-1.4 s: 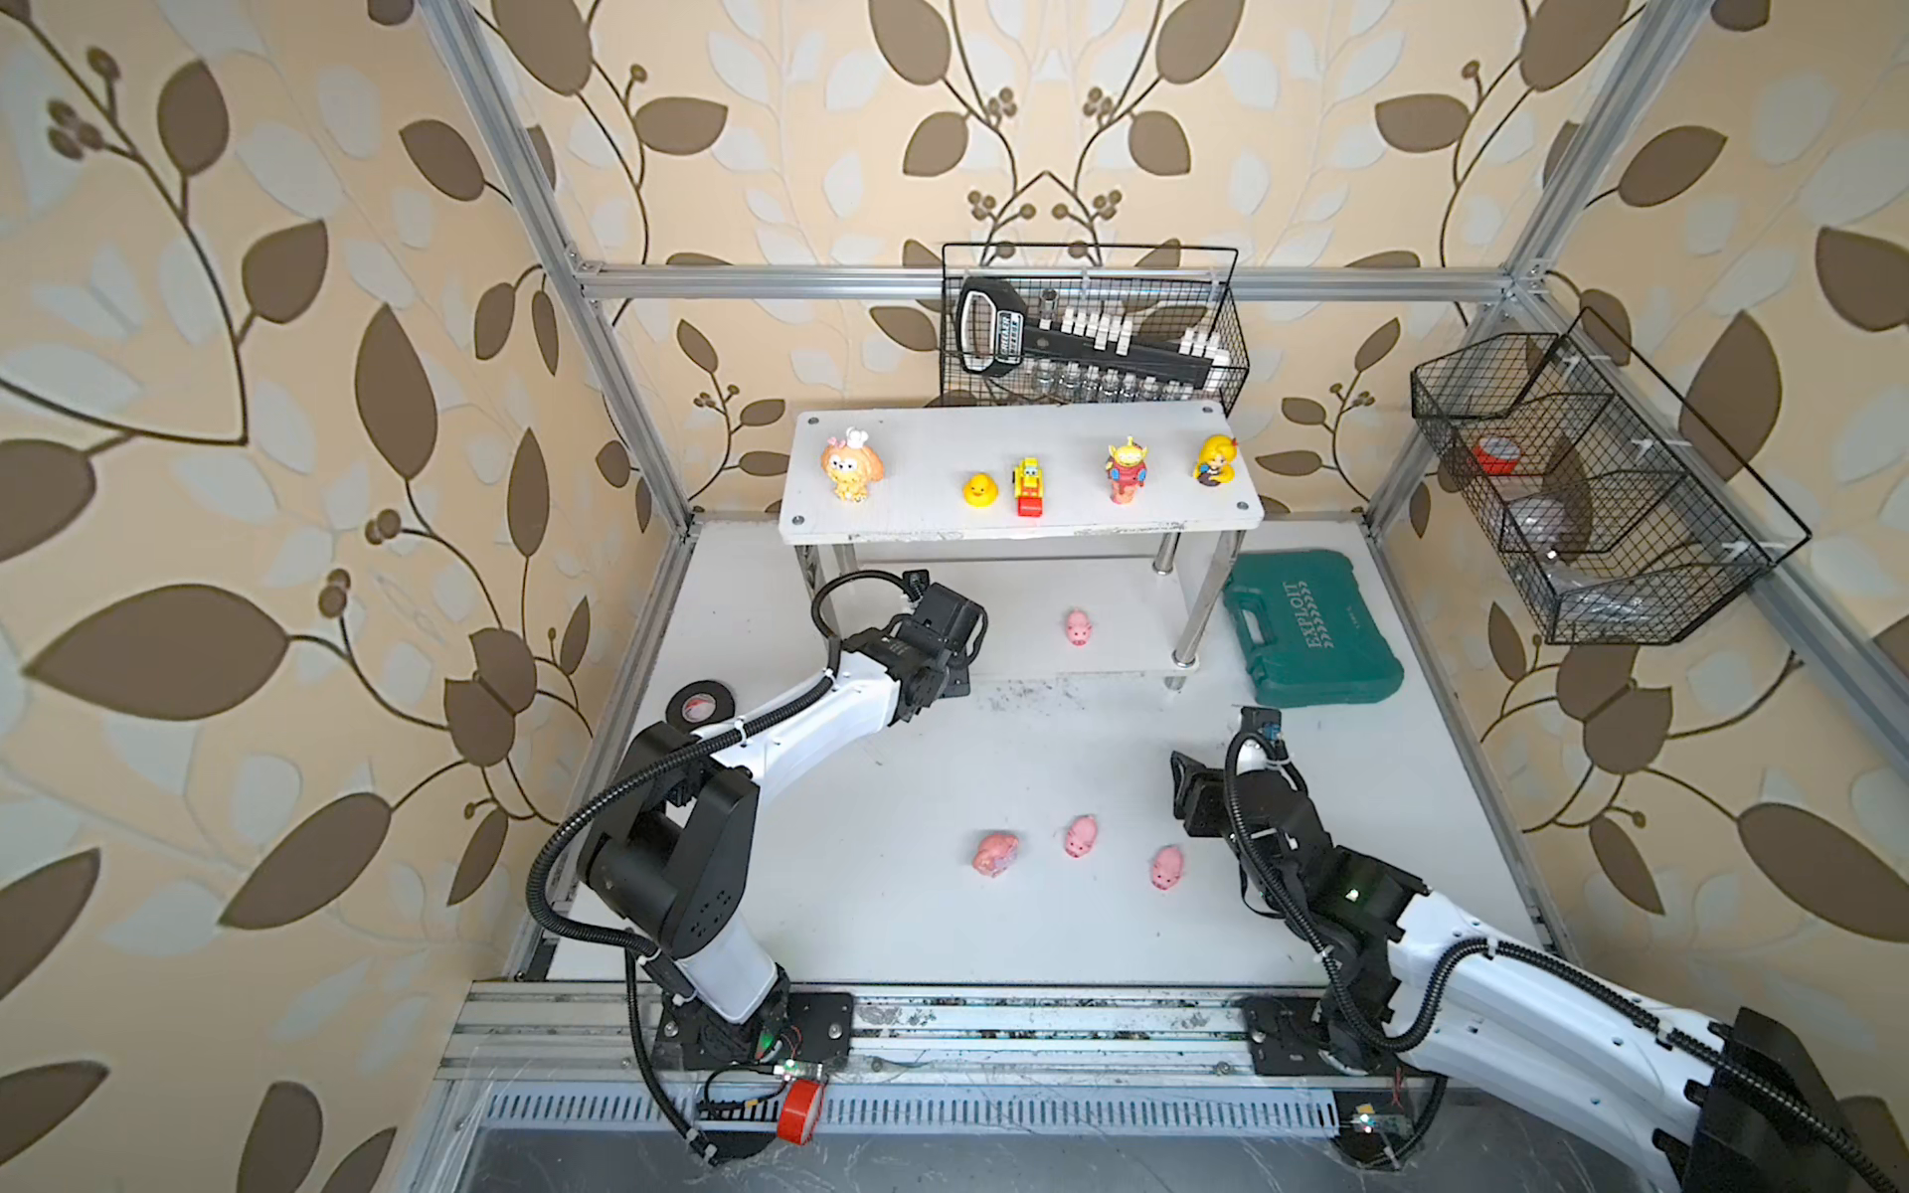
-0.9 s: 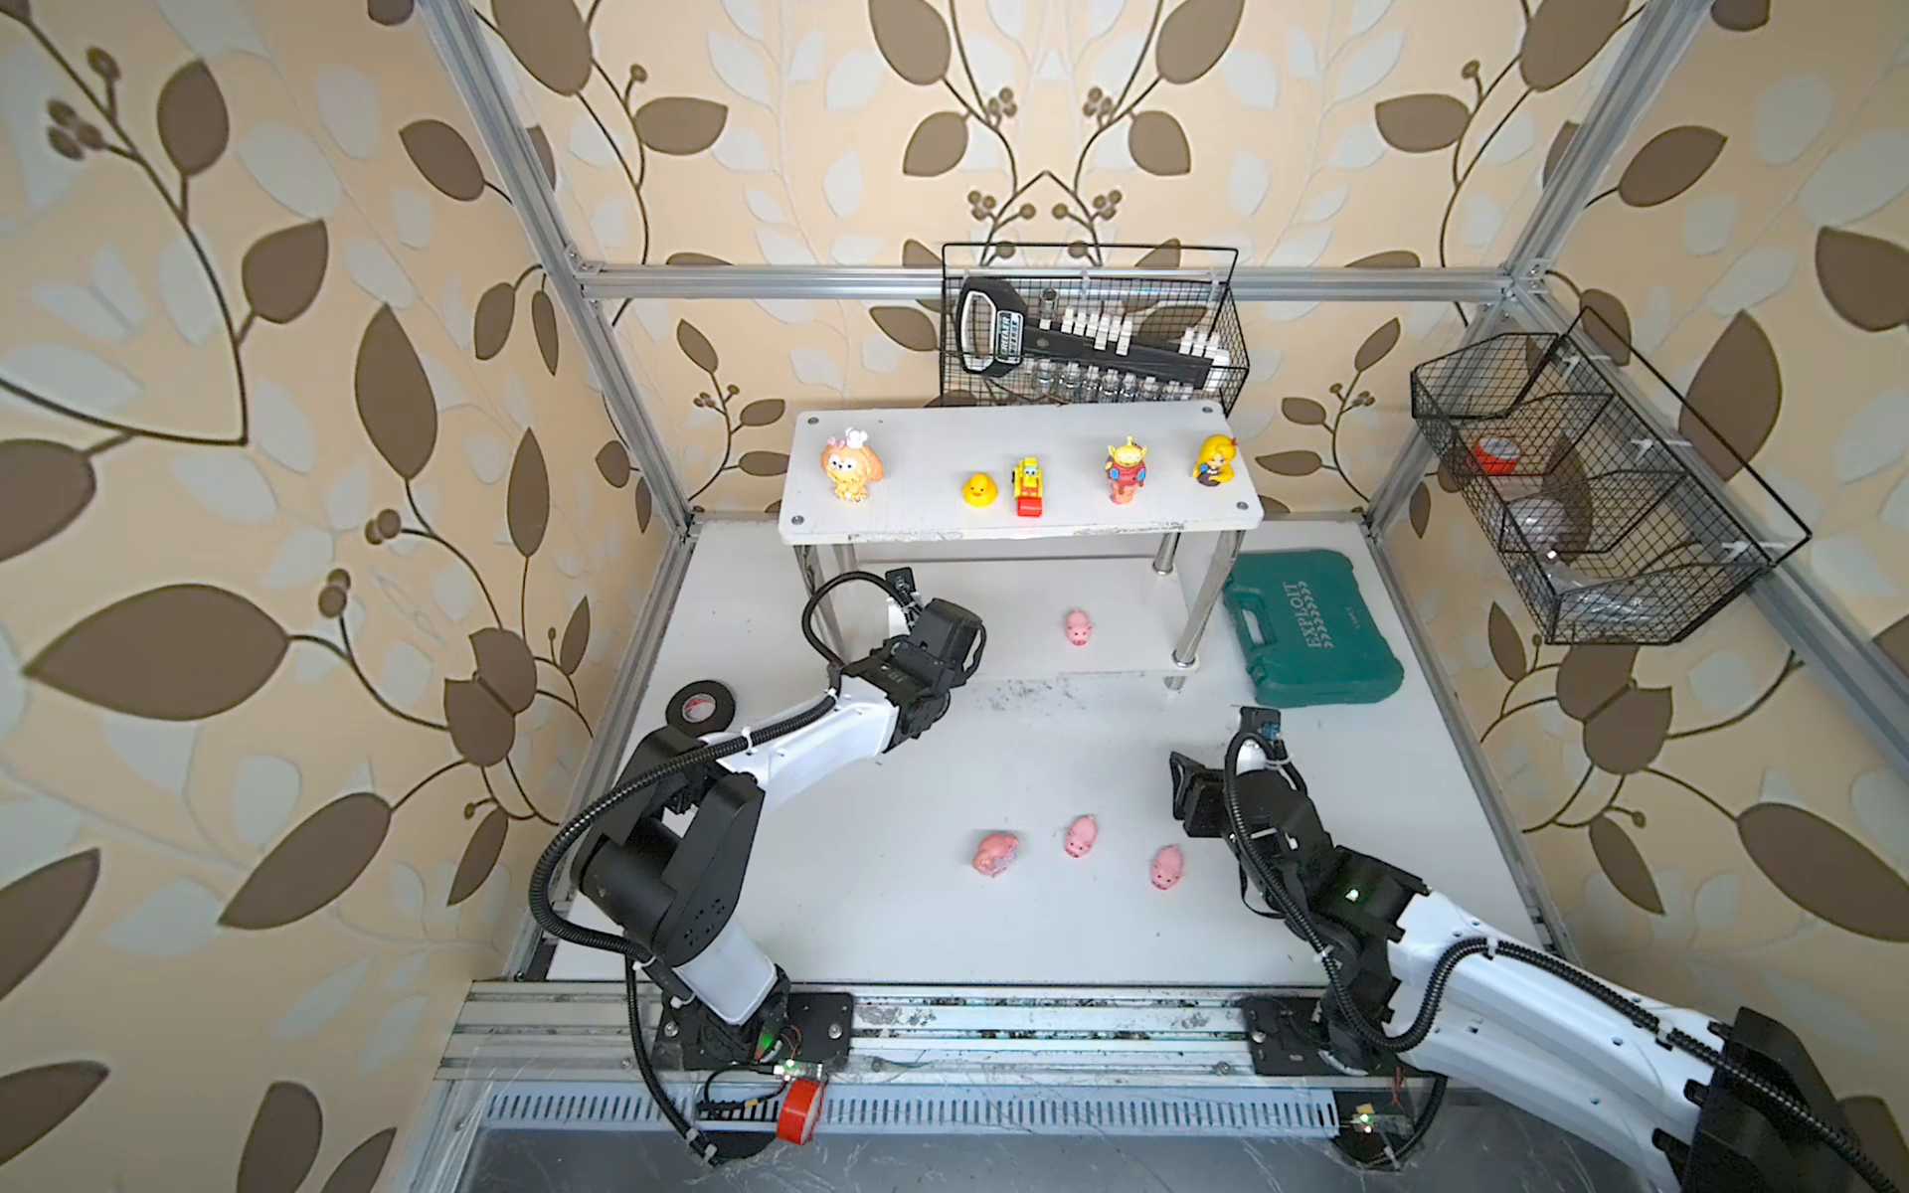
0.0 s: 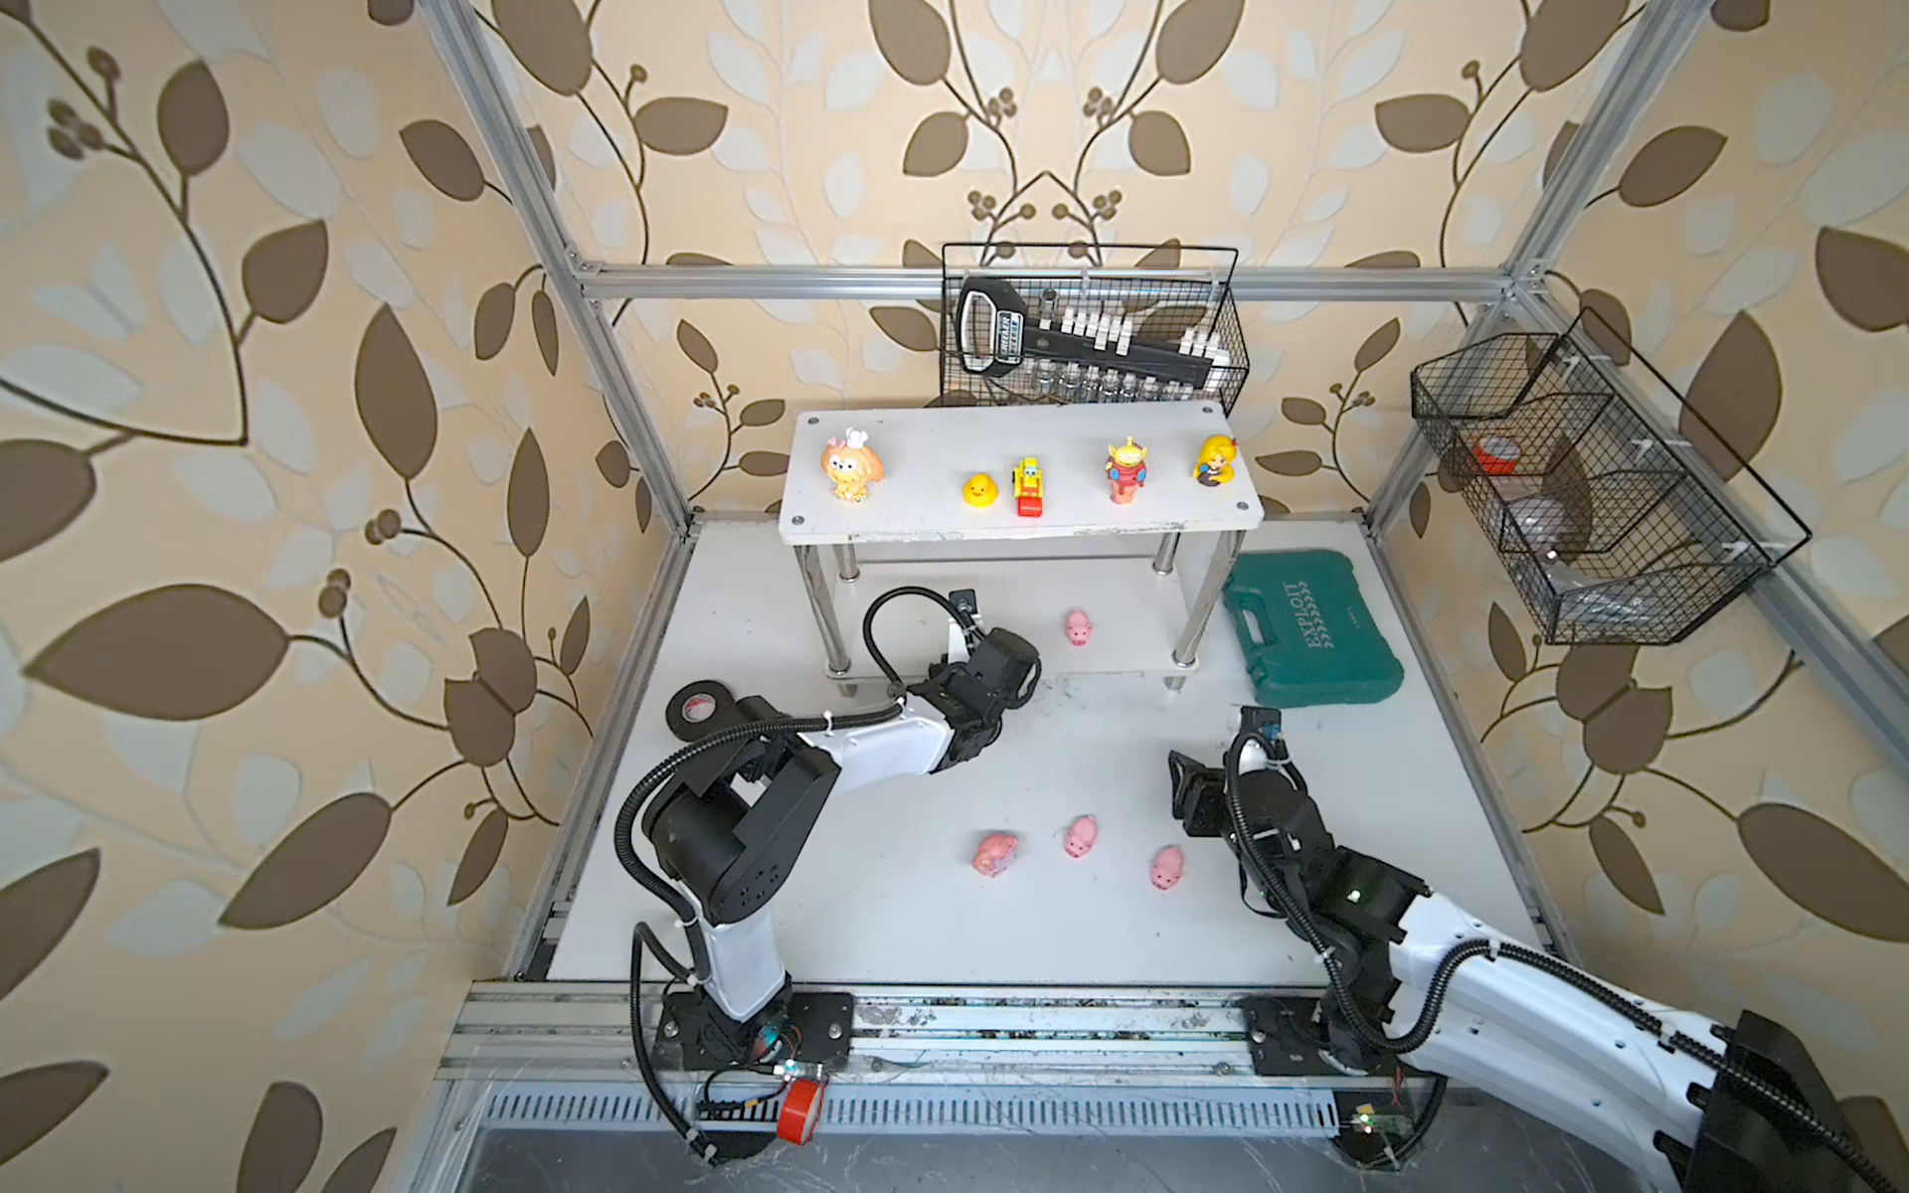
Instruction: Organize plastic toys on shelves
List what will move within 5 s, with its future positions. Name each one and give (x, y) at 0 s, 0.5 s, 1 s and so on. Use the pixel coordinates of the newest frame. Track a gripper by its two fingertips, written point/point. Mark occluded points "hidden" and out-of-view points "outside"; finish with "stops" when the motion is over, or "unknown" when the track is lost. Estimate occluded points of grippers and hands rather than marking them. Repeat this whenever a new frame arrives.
robot's left gripper: (962, 657)/(983, 655) (965, 643)/(988, 641) (969, 642)/(1000, 638) (956, 651)/(1002, 644) (972, 708)/(1018, 710) (917, 825)/(966, 810) (925, 854)/(977, 821) (957, 856)/(1018, 808) (967, 876)/(1021, 837) (981, 873)/(1022, 844) (980, 864)/(1024, 842)

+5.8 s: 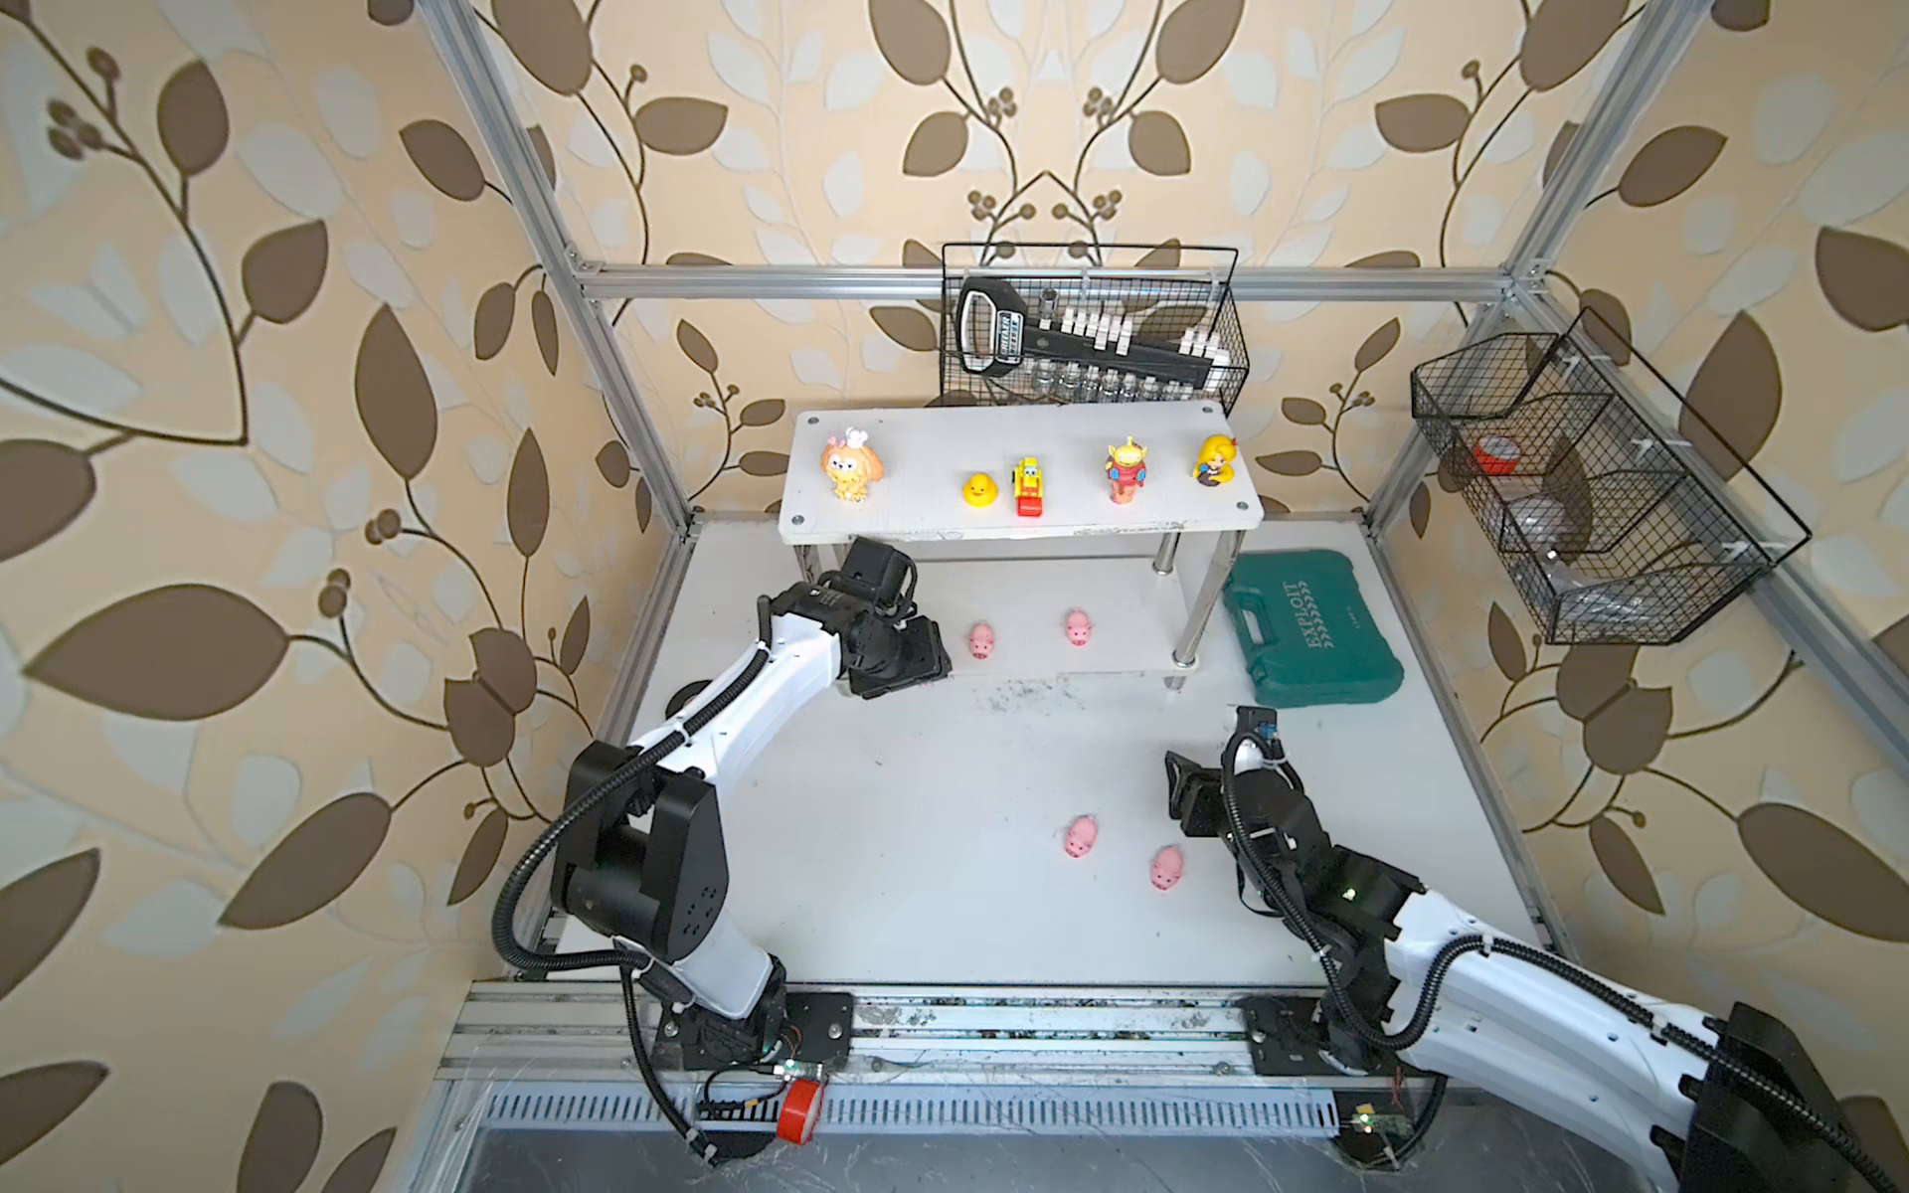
robot's left gripper: (907, 679)/(949, 666) (914, 670)/(955, 660) (976, 690)/(1019, 687) (1017, 671)/(1060, 670) (1023, 643)/(1067, 641) (1022, 647)/(1065, 646) (1019, 652)/(1062, 650) (1018, 653)/(1061, 650) (1005, 653)/(1075, 649) (1001, 660)/(1071, 655) (982, 681)/(1058, 679)

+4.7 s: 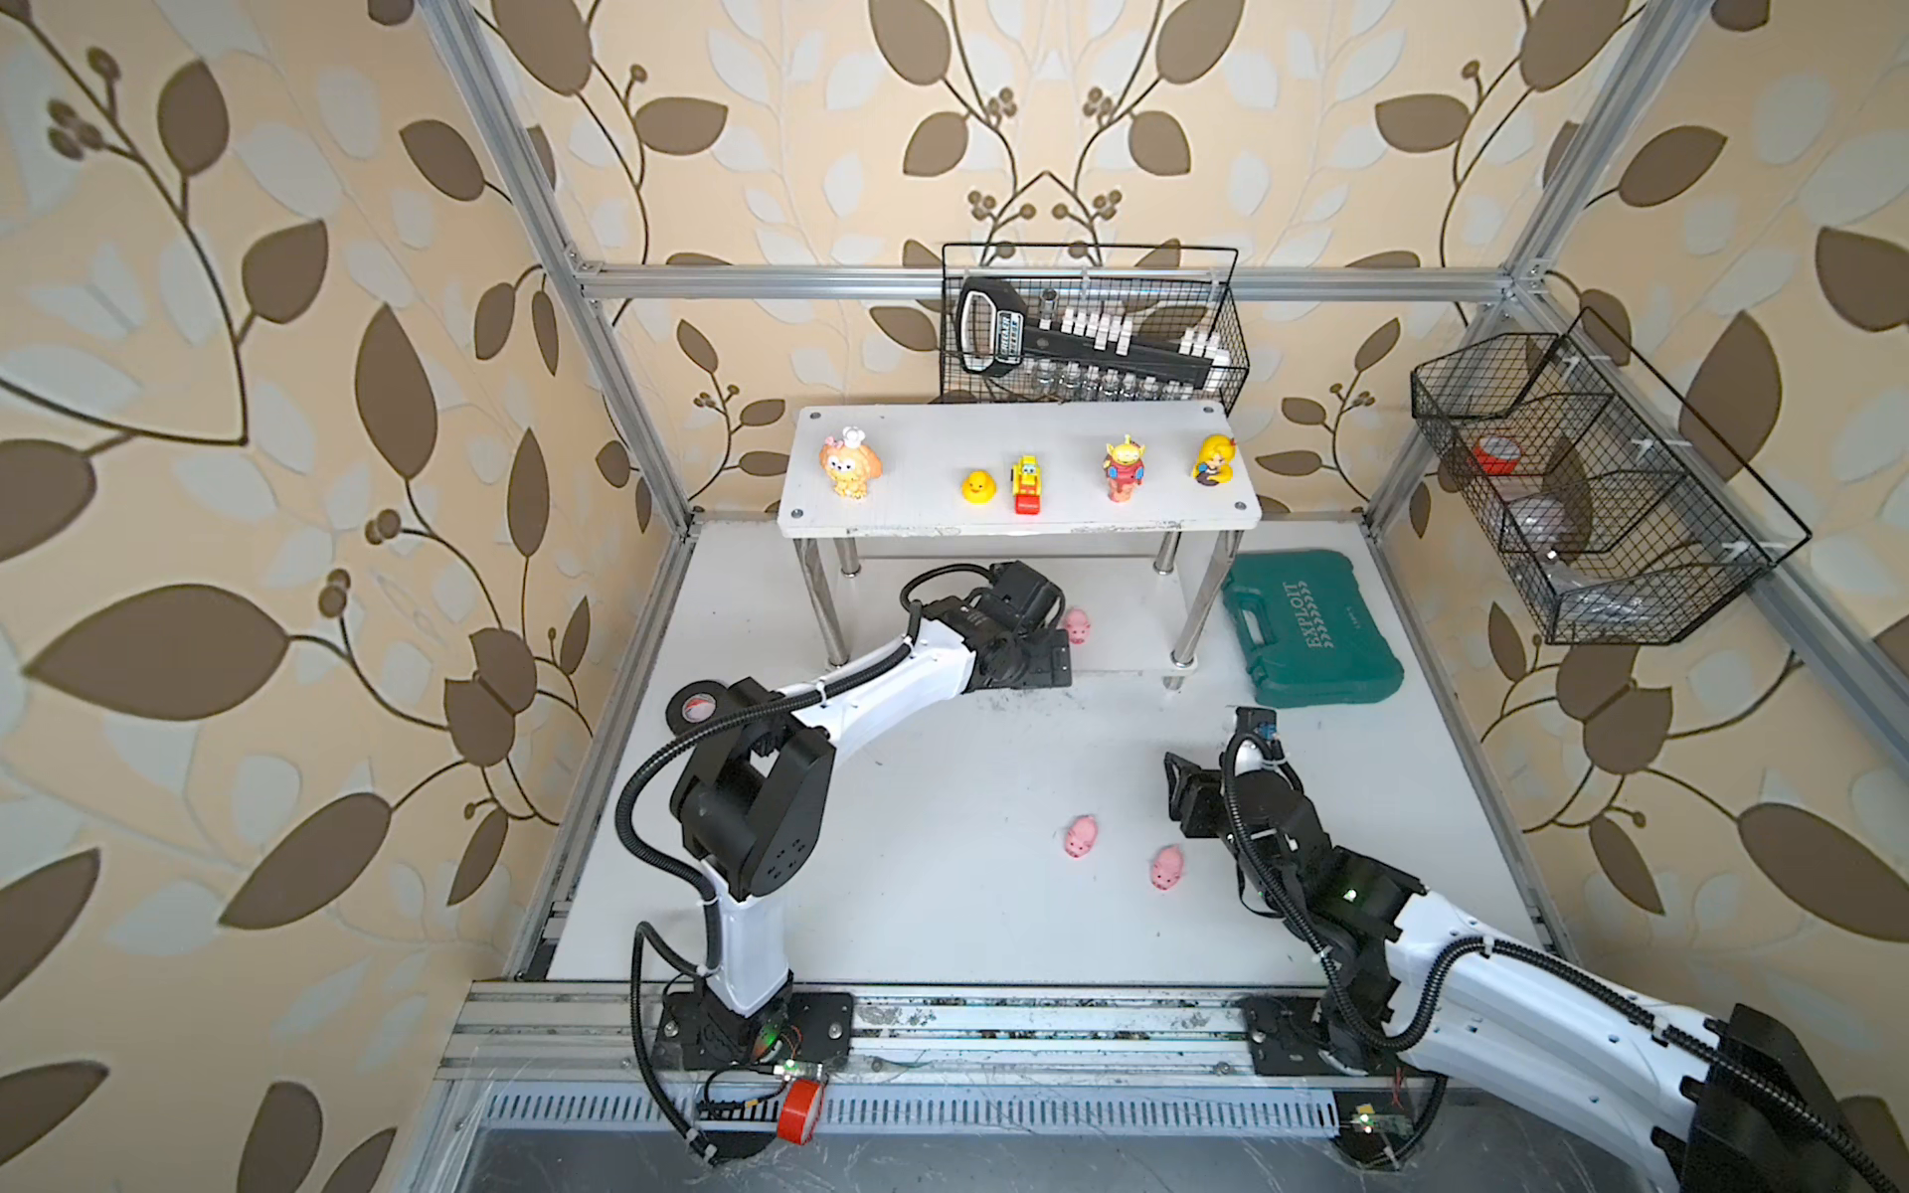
small pink toy pig: (1166, 865) (1166, 865) (1166, 865) hidden hidden hidden hidden hidden hidden hidden (1116, 632)
robot's left gripper: (989, 670)/(1061, 665) (936, 697)/(1015, 697) (877, 777)/(952, 781) (876, 761)/(951, 762) (871, 761)/(947, 761) (866, 759)/(942, 758) (865, 760)/(941, 758) (865, 759)/(942, 758) (865, 758)/(942, 757) (863, 760)/(940, 758) (848, 772)/(926, 767)
robot's right gripper: (1167, 758)/(1216, 759) (1161, 766)/(1210, 766) (1151, 800)/(1202, 806) (1145, 855)/(1197, 865) (1154, 863)/(1177, 868) (1129, 764)/(1141, 765) (1116, 644)/(1131, 644) (1104, 630)/(1121, 628) (1101, 630)/(1127, 628) (1090, 626)/(1135, 622) (1063, 757)/(1112, 755)

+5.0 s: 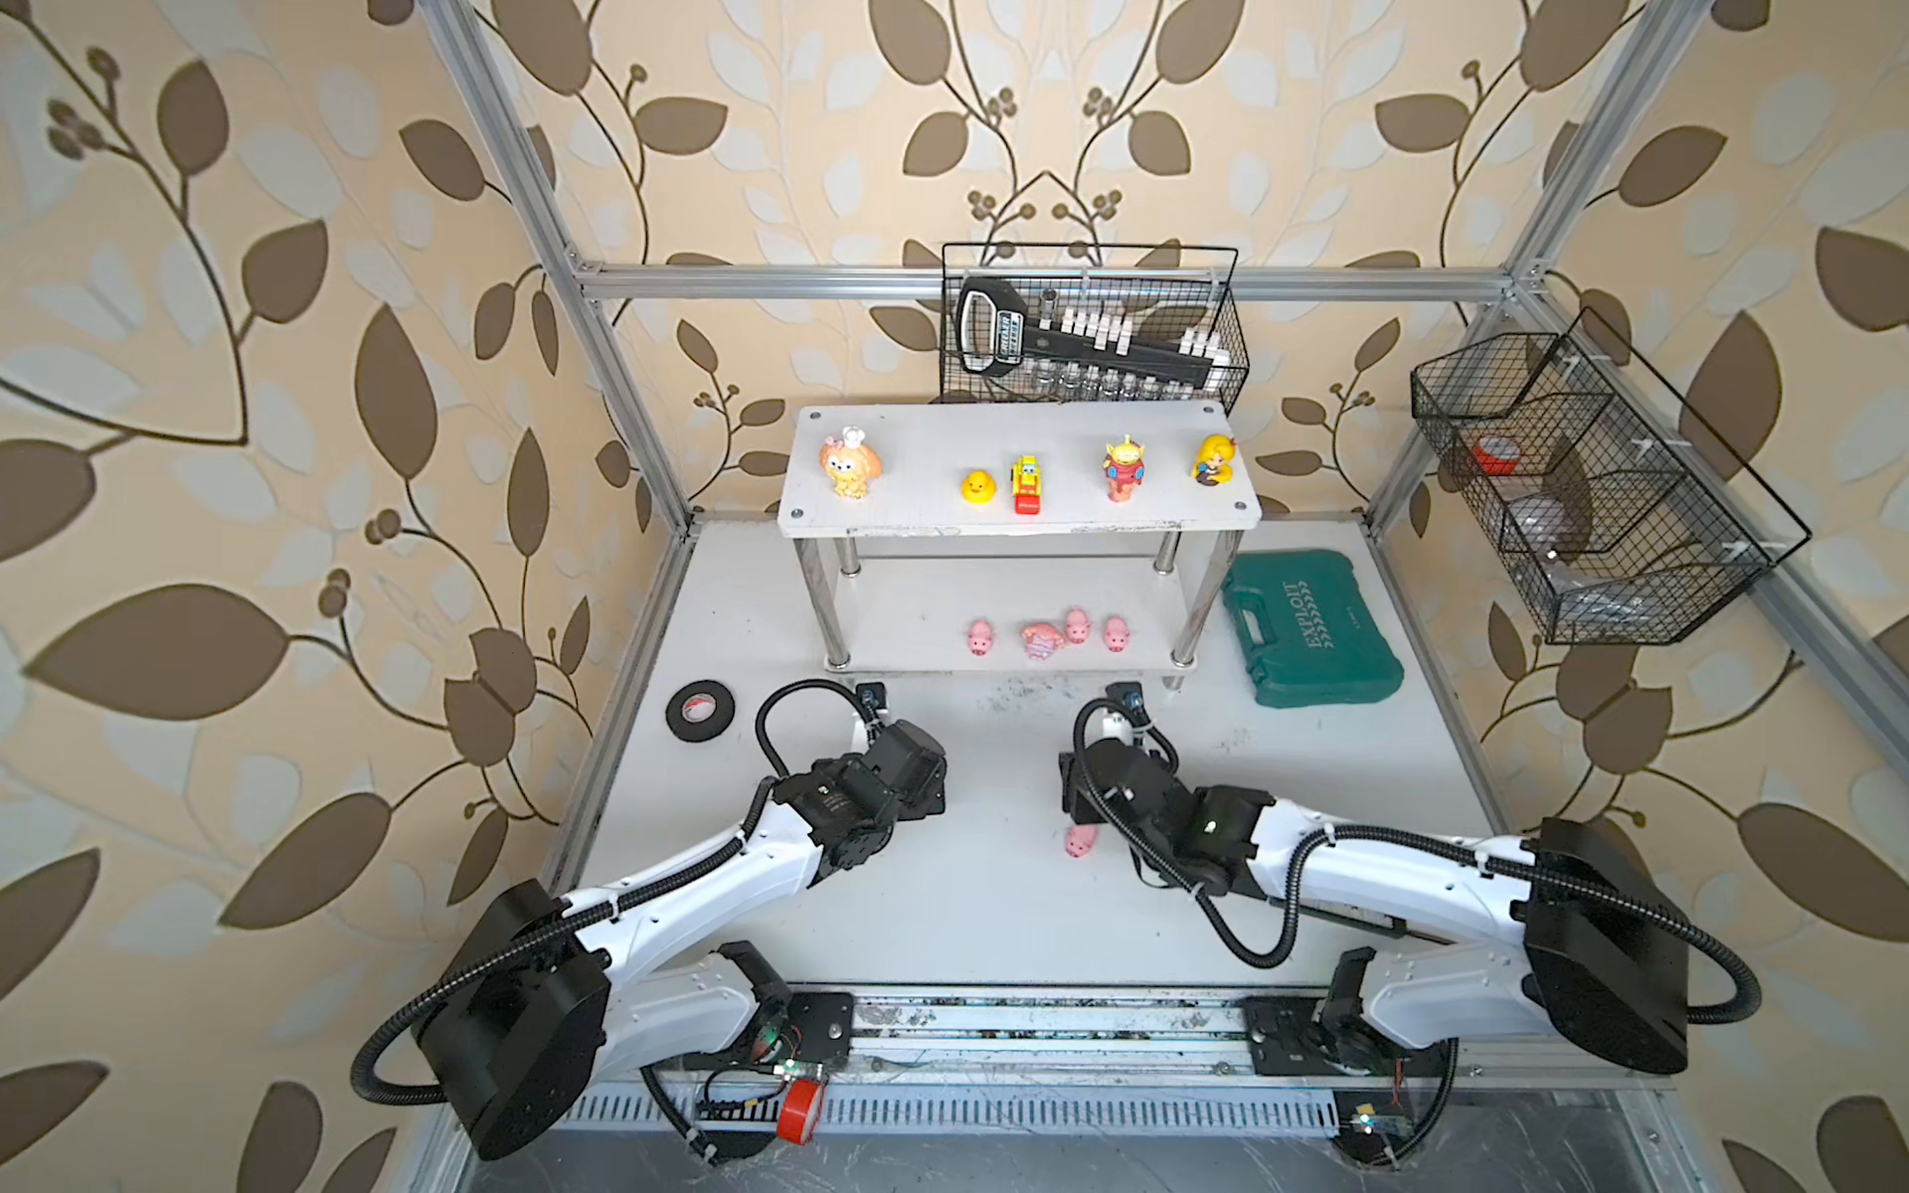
robot's left gripper: (848, 772)/(926, 767) (791, 791)/(870, 769) (791, 796)/(871, 775) (791, 795)/(871, 775) (791, 795)/(871, 774) (785, 801)/(865, 779) (745, 815)/(817, 770) stops
robot's right gripper: (1063, 758)/(1112, 756) (1064, 841)/(1117, 846) (1054, 842)/(1100, 847) (1053, 832)/(1084, 836) (1059, 833)/(1077, 835) (1056, 826)/(1073, 826) (971, 737)/(988, 735) (911, 647)/(928, 645) (895, 632)/(912, 629) stops

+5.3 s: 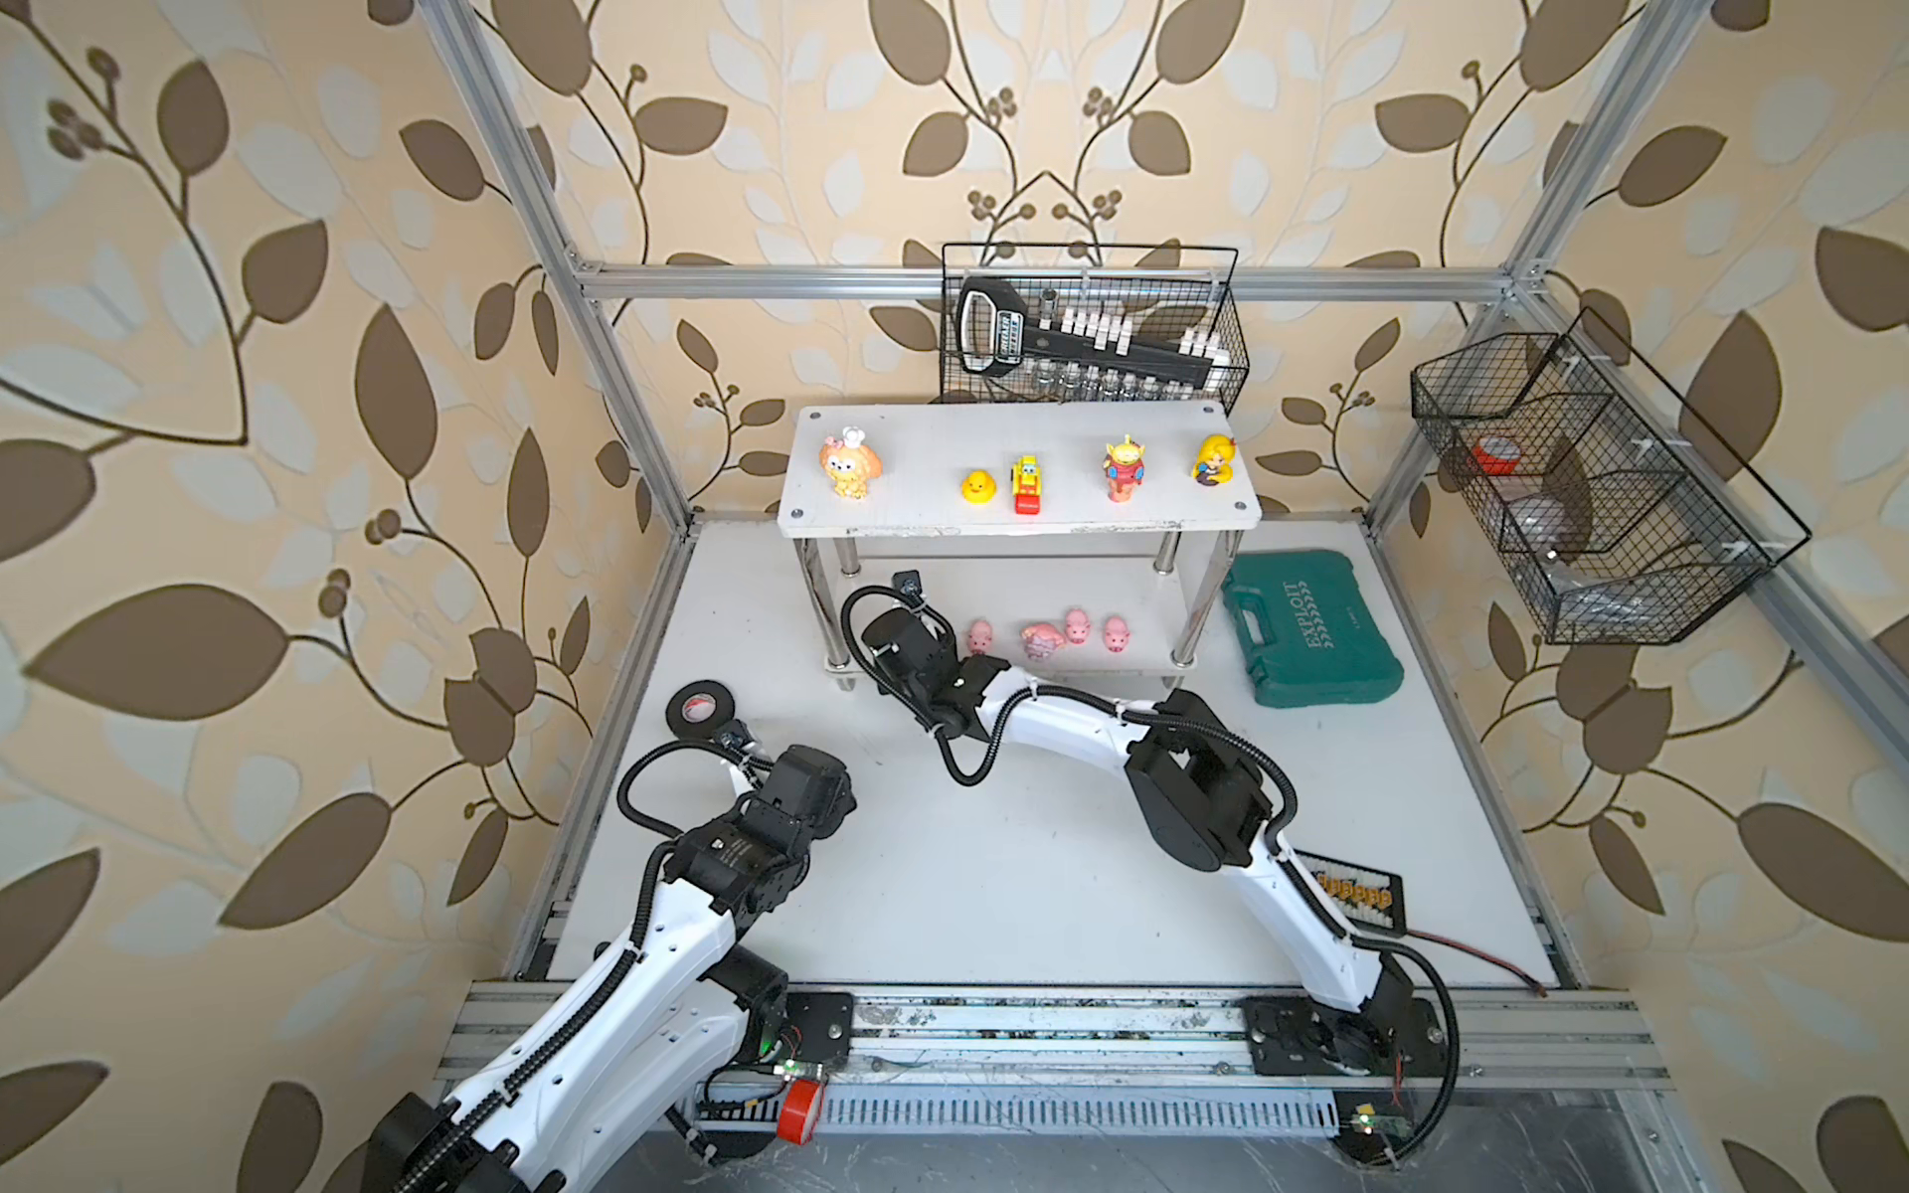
robot's left gripper: (751, 817)/(823, 774) (750, 817)/(823, 773) (750, 817)/(823, 773) (753, 817)/(826, 774) (762, 815)/(835, 776) (763, 813)/(836, 774) (762, 812)/(835, 772) (763, 817)/(837, 779) (779, 791)/(853, 758) (764, 712)/(844, 707) (749, 718)/(823, 709)
robot's right gripper: (893, 637)/(913, 634) (890, 639)/(915, 635) (885, 640)/(927, 631) (906, 692)/(965, 669) (1130, 724)/(1211, 719) (1294, 685)/(1373, 718) (1282, 664)/(1358, 690) (1244, 660)/(1318, 668) (1244, 695)/(1319, 701) (1250, 680)/(1327, 688) (1250, 680)/(1326, 687)

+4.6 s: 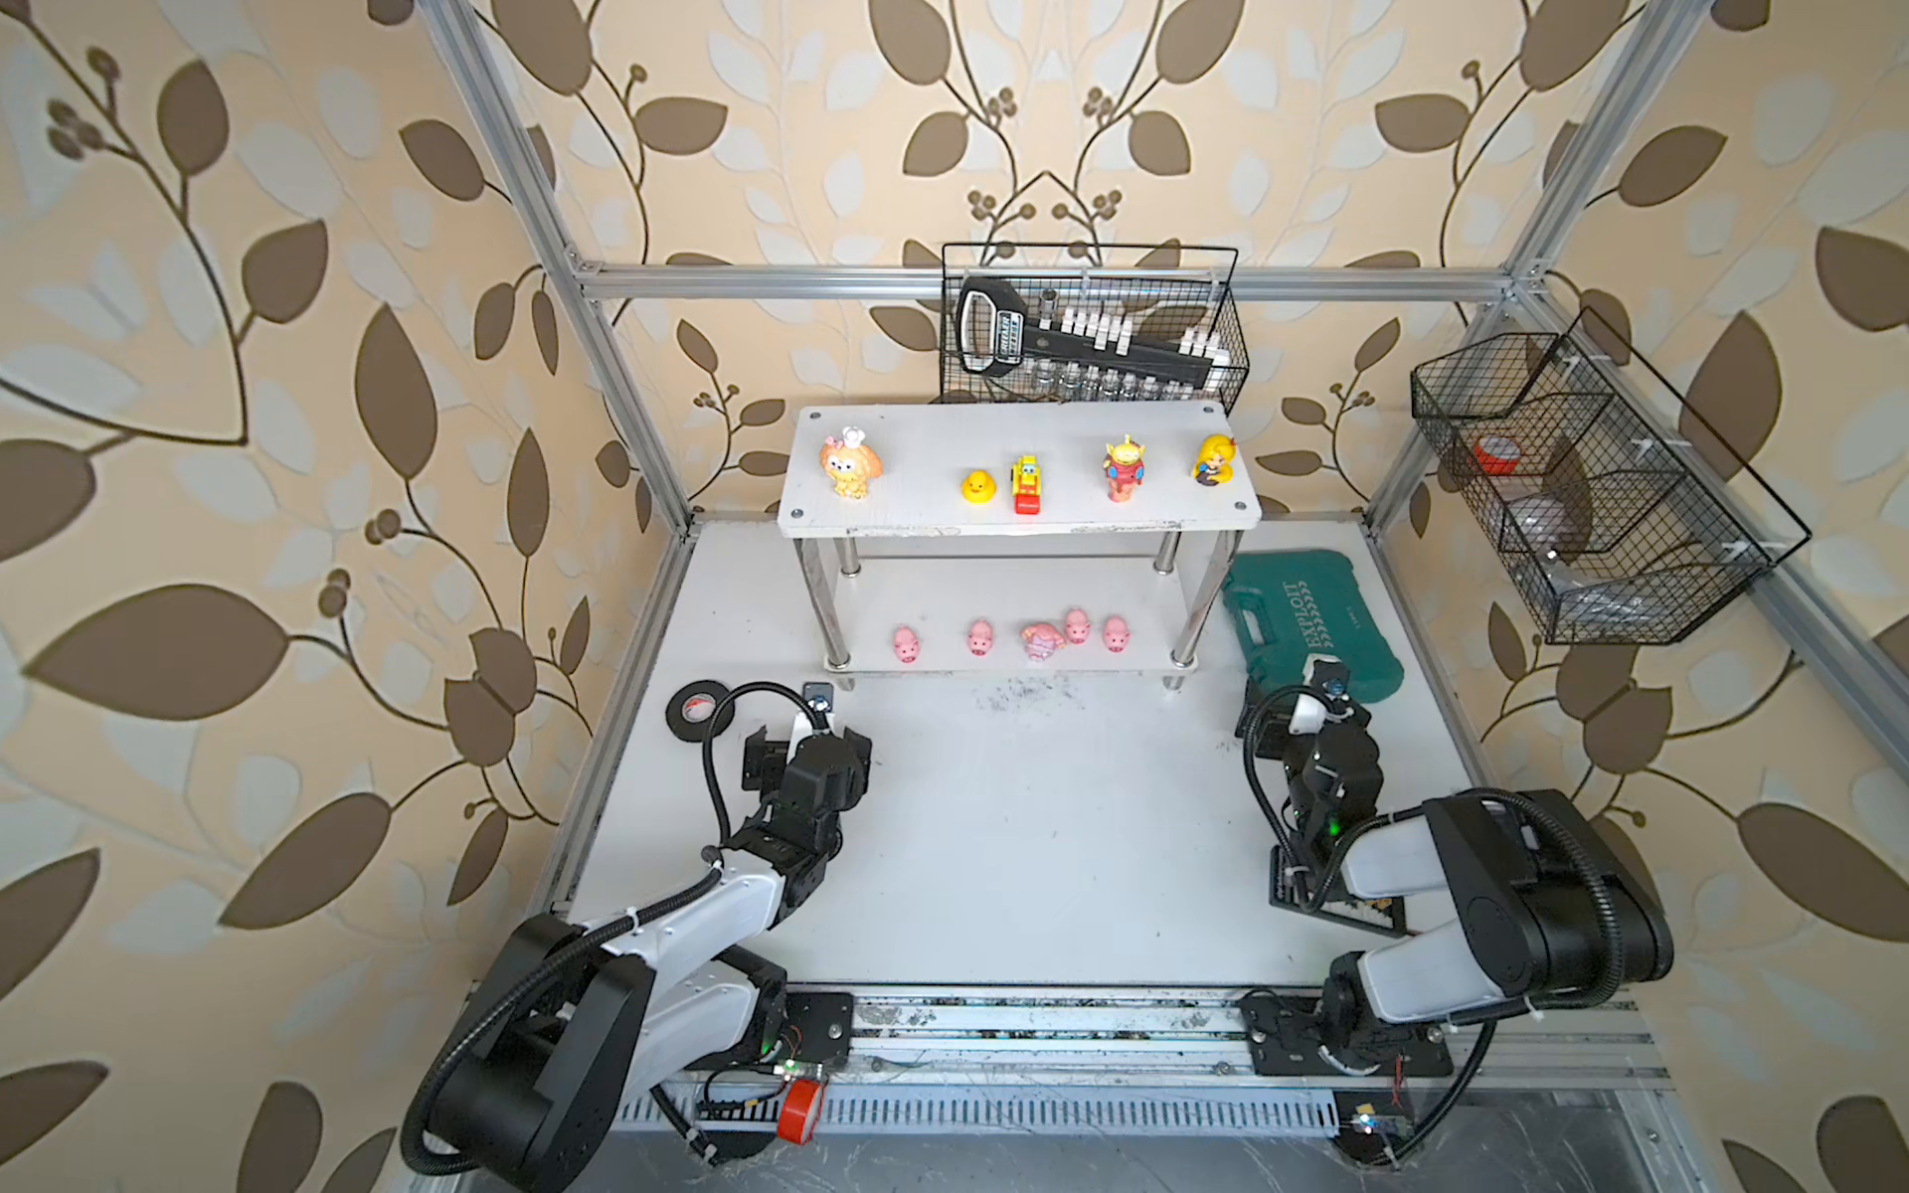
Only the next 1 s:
robot's left gripper: (764, 731)/(841, 732) (757, 726)/(829, 718) (770, 695)/(841, 689)

